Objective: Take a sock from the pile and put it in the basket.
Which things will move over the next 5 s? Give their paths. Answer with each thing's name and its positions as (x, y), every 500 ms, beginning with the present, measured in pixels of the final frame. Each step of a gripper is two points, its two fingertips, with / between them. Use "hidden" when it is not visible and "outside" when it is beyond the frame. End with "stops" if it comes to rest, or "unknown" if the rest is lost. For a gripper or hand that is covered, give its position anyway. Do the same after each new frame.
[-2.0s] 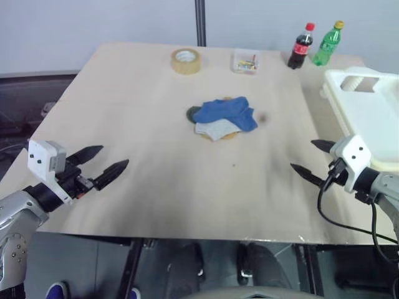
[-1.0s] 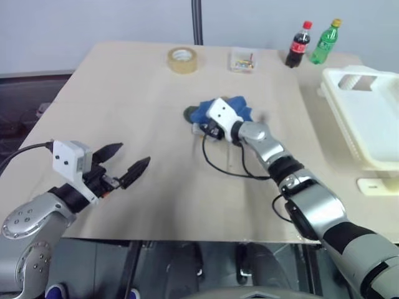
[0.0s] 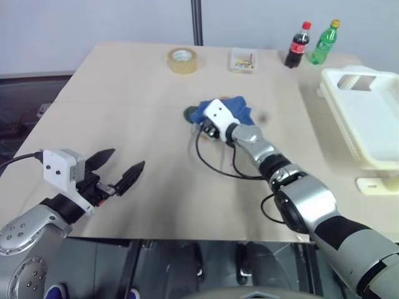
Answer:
blue sock: (218, 109) (216, 109) (205, 123) (188, 173) (189, 183) (190, 183) (169, 178) (171, 177) (194, 178) (199, 178) (175, 172)
blue sock: (233, 114) (233, 114) (231, 116) (224, 127) (224, 128) (224, 129) (223, 128) (220, 130) (227, 126) (229, 122) (232, 120)
light grey sock: (218, 127) (218, 127) (217, 129) (214, 137) (213, 138) (213, 139) (212, 139) (209, 140) (216, 136) (218, 134) (220, 132)
mustard yellow sock: (220, 118) (220, 118) (219, 120) (214, 129) (214, 131) (214, 131) (213, 131) (211, 133) (218, 128) (219, 125) (221, 124)
dark green sock: (195, 115) (195, 115) (195, 117) (193, 128) (192, 130) (193, 130) (191, 130) (189, 132) (196, 127) (196, 123) (199, 121)
left gripper: (115, 149)/(145, 161) (119, 155)/(148, 169) (124, 160)/(150, 177) (128, 171)/(150, 187) (160, 176)/(174, 199) (174, 194)/(178, 197) (152, 182)/(153, 186) (139, 186)/(146, 199) (158, 179)/(169, 185) (161, 171)/(181, 184) (152, 169)/(157, 173)
right gripper: (202, 118)/(197, 125) (201, 120)/(198, 124) (194, 133)/(192, 135) (188, 175)/(186, 179) (208, 167)/(204, 181) (216, 168)/(213, 182) (200, 158)/(197, 170) (188, 163)/(186, 166) (215, 168)/(213, 172) (238, 163)/(229, 175) (250, 163)/(242, 177)

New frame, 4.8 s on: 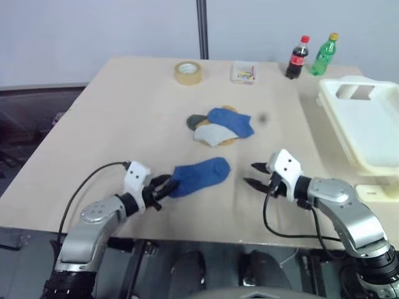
blue sock: (199, 177) (139, 164) (185, 175) (213, 177) (222, 173) stops
blue sock: (231, 122) (234, 118) (230, 117) (233, 117) (238, 118) (238, 118) (238, 118) (239, 120) (242, 122) (241, 122) (252, 135)
light grey sock: (219, 133) (221, 130) (218, 130) (220, 130) (224, 130) (225, 130) (226, 131) (228, 133) (229, 136) stops
mustard yellow sock: (221, 125) (223, 121) (219, 121) (222, 121) (226, 121) (226, 121) (227, 122) (228, 124) (229, 126) stops
dark green sock: (198, 123) (199, 118) (195, 118) (198, 117) (202, 117) (203, 117) (203, 119) (204, 121) (206, 123) stops
left gripper: (171, 176)/(180, 182) (122, 158)/(123, 160) (181, 157)/(191, 166) (199, 159)/(211, 169) (188, 158)/(200, 168) (174, 152)/(194, 168) (166, 154)/(187, 170) (162, 154)/(182, 171) (165, 154)/(185, 171) (166, 154)/(186, 172) (178, 152)/(196, 170)
right gripper: (251, 164)/(243, 179) (249, 161)/(241, 175) (255, 161)/(246, 174) (251, 166)/(244, 176) (245, 159)/(238, 168) (247, 138)/(238, 150) (248, 133)/(242, 140) (250, 131)/(247, 134) (252, 135)/(248, 140) (254, 134)/(251, 137) (266, 147)/(264, 150)

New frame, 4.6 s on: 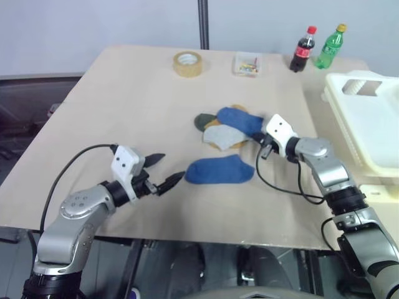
blue sock: (220, 170) (222, 170) (225, 170) (228, 170) (217, 171) (206, 171) (223, 192) (232, 195) stops
blue sock: (241, 122) (254, 138) (268, 153) (279, 166) (279, 165) (278, 165) (278, 165) (277, 165) (272, 166) (262, 168) (252, 170)
light grey sock: (229, 136) (232, 136) (235, 136) (239, 136) stops
mustard yellow sock: (229, 126) (231, 126) (234, 126) (238, 126) stops
dark green sock: (206, 123) (209, 122) (212, 122) (215, 122) stops
left gripper: (166, 154)/(186, 172) (181, 152)/(199, 170) (197, 149)/(213, 168) (215, 148)/(229, 168) (207, 157)/(217, 172) (198, 167)/(206, 176) (212, 191)/(215, 195) (209, 175)/(215, 187) (210, 166)/(218, 179) (216, 162)/(226, 173) (223, 158)/(233, 166)
right gripper: (254, 134)/(252, 136) (269, 151)/(267, 153) (284, 167)/(281, 170) (295, 178)/(291, 188) (268, 174)/(265, 180) (240, 169)/(238, 173) (259, 191)/(257, 194) (266, 167)/(258, 179) (260, 152)/(249, 162) (267, 153)/(255, 164) (274, 154)/(261, 166)

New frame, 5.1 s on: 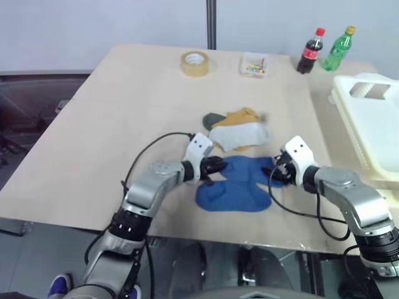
blue sock: (234, 196) (234, 196) (234, 196) (234, 196) (234, 196) (236, 196) (239, 195) (243, 195) (248, 195) (247, 197) (244, 196)
blue sock: (252, 170) (244, 181) (237, 191) (236, 193) (236, 194) (237, 194) (240, 193) (243, 193) (248, 194) (248, 196) (245, 195)
left gripper: (224, 159)/(228, 164) (214, 170)/(217, 174) (203, 181)/(205, 184) (200, 182)/(206, 193) (196, 186)/(204, 201) (203, 191)/(212, 207) (216, 191)/(223, 208) (228, 190)/(236, 207) (239, 186)/(247, 197) (235, 188)/(242, 200) (231, 189)/(237, 202)
right gripper: (272, 159)/(261, 169) (265, 171)/(257, 178) (257, 183)/(253, 188) (255, 180)/(249, 189) (255, 179)/(252, 185) (247, 188)/(246, 191) (242, 192)/(240, 195) (238, 194)/(236, 198) (243, 189)/(242, 193) (248, 190)/(247, 194) (247, 193)/(246, 197)

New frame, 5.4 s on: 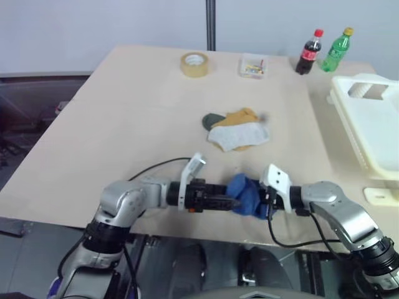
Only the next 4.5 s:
blue sock: (251, 197) (259, 194) (264, 190) (264, 191) (268, 195) (288, 151) (365, 103) (378, 107) (378, 112) (380, 114)
blue sock: (251, 196) (259, 194) (264, 190) (264, 191) (268, 195) (288, 151) (365, 103) (378, 107) (378, 112) (380, 114)
left gripper: (239, 190)/(241, 203) (254, 191)/(259, 203) (256, 186)/(264, 200) (233, 183)/(240, 201) (218, 177)/(224, 198) (226, 161)/(233, 185) (236, 144)/(246, 165) (228, 145)/(241, 164) (181, 155)/(195, 172) (143, 159)/(161, 180)
right gripper: (251, 191)/(250, 196) (264, 197)/(262, 202) (282, 178)/(267, 199) (268, 175)/(254, 193) (265, 182)/(252, 192) (283, 140)/(277, 144) (364, 90)/(360, 89) (395, 87)/(381, 78) (354, 130)/(335, 137) (322, 164)/(302, 187)

